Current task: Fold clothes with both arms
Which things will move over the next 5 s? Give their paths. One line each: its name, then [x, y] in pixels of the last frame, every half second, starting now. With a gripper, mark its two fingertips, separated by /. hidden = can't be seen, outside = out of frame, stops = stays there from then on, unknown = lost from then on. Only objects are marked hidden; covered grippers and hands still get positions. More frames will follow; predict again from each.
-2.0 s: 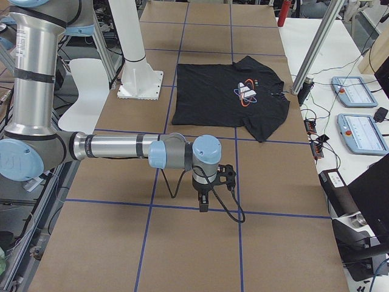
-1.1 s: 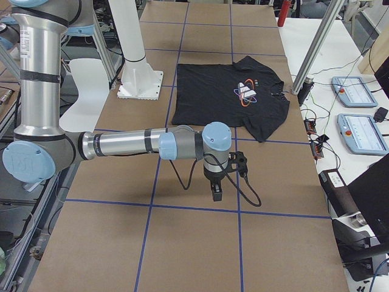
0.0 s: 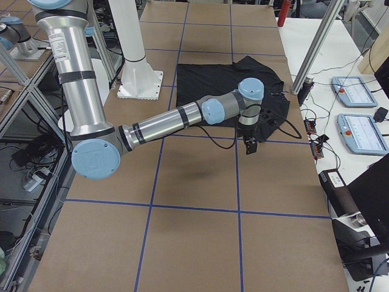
robot's left gripper: outside outside/[236, 1] [240, 3]/[236, 7] [241, 6]/[237, 10] stops
robot's right gripper: [239, 138]/[248, 154] [256, 133]/[264, 147] [260, 125]/[266, 139] [261, 129]/[268, 142] [265, 133]/[271, 144] [263, 136]/[267, 143] [263, 138]/[265, 143] [263, 138]/[265, 142] [263, 140]/[264, 142] [267, 137]/[267, 137] [271, 118]/[271, 118]

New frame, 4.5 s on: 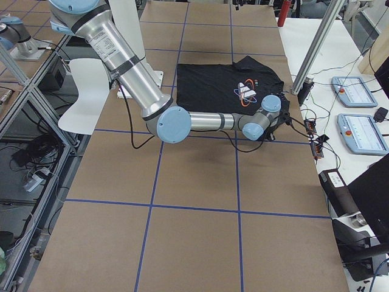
robot's left gripper: [242, 7]/[238, 11] [242, 7]/[238, 11] [242, 7]/[238, 11] [242, 7]/[238, 11] [242, 7]/[238, 12] [242, 9]/[238, 13] [245, 13]/[242, 16] [250, 24]/[249, 29] [252, 45]/[254, 50] [252, 50]/[253, 56] [250, 54]/[250, 59]
robot's right gripper: [267, 137]/[267, 137] [271, 118]/[271, 118] [267, 99]/[267, 99] [261, 94]/[261, 94] [261, 92]/[261, 92] [261, 91]/[261, 93] [259, 84]/[261, 93] [253, 86]/[256, 96] [248, 99]/[253, 111] [247, 104]/[252, 115] [247, 104]/[252, 116]

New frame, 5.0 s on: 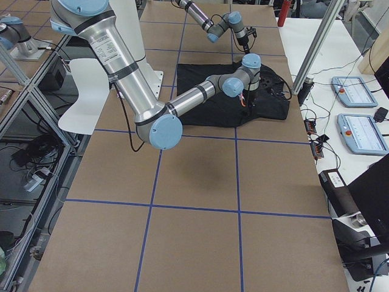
robot's left gripper: [249, 55]/[250, 60] [249, 55]/[250, 60] [250, 57]/[250, 58] [252, 55]/[252, 55] [255, 50]/[255, 50] [255, 55]/[255, 55] [253, 67]/[253, 67] [255, 71]/[255, 71] [257, 73]/[257, 73] [255, 72]/[258, 74] [243, 63]/[247, 68]

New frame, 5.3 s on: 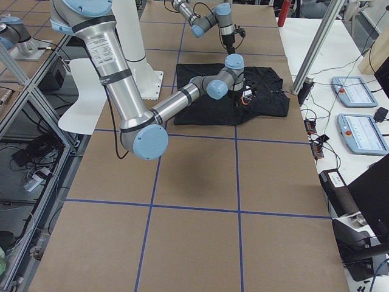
robot's left gripper: [226, 58]/[228, 63] [204, 57]/[204, 62] [193, 58]/[191, 63] [183, 60]/[182, 66] [180, 62]/[179, 67] [178, 64]/[177, 68] stops
robot's right gripper: [229, 104]/[231, 116] [205, 109]/[205, 121] [190, 111]/[189, 123] [182, 116]/[182, 129] [181, 117]/[181, 130] [181, 117]/[181, 130] [180, 116]/[180, 129] [180, 116]/[180, 129] [177, 119]/[176, 132] [177, 122]/[176, 134] [177, 117]/[177, 129]

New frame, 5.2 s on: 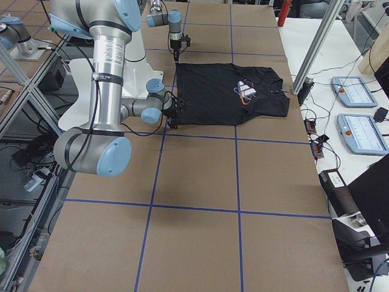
black printed t-shirt: [229, 94] [229, 94] [228, 93] [226, 92] [217, 90] [206, 88] [208, 90] [212, 90] [216, 90] [221, 90] [224, 89]
robot's left gripper: [178, 66]/[178, 66] [178, 66]/[178, 66] [178, 66]/[178, 66] [176, 64]/[176, 64] [165, 51]/[165, 51] [153, 43]/[153, 43] [168, 45]/[168, 46] [191, 47]/[191, 47] [208, 40]/[208, 40] [222, 42]/[222, 42] [234, 45]/[234, 45]
robot's right gripper: [177, 118]/[177, 129] [176, 122]/[176, 126] [175, 123]/[175, 125] [174, 120]/[174, 120] [159, 105]/[159, 105] [143, 92]/[143, 92] [160, 99]/[160, 100] [188, 106]/[188, 107] [203, 101]/[203, 102] [220, 101]/[220, 101] [232, 101]/[232, 102]

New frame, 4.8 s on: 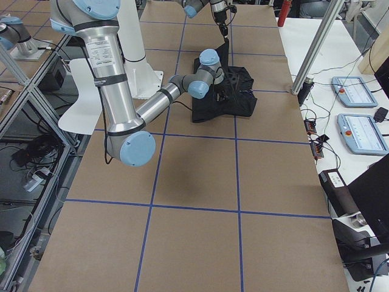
robot's left gripper: [228, 43]/[228, 43] [238, 49]/[238, 49] [243, 54]/[243, 54] [244, 57]/[244, 57] [245, 59]/[245, 59] [245, 59]/[245, 59] [244, 56]/[245, 59] [232, 49]/[234, 53] [215, 57]/[215, 61] [206, 62]/[205, 66] [205, 64]/[205, 66]
robot's right gripper: [226, 100]/[226, 101] [239, 104]/[239, 104] [248, 109]/[248, 110] [251, 115]/[251, 116] [252, 118]/[252, 118] [252, 119]/[252, 119] [255, 110]/[253, 118] [252, 106]/[251, 118] [244, 108]/[245, 121] stops

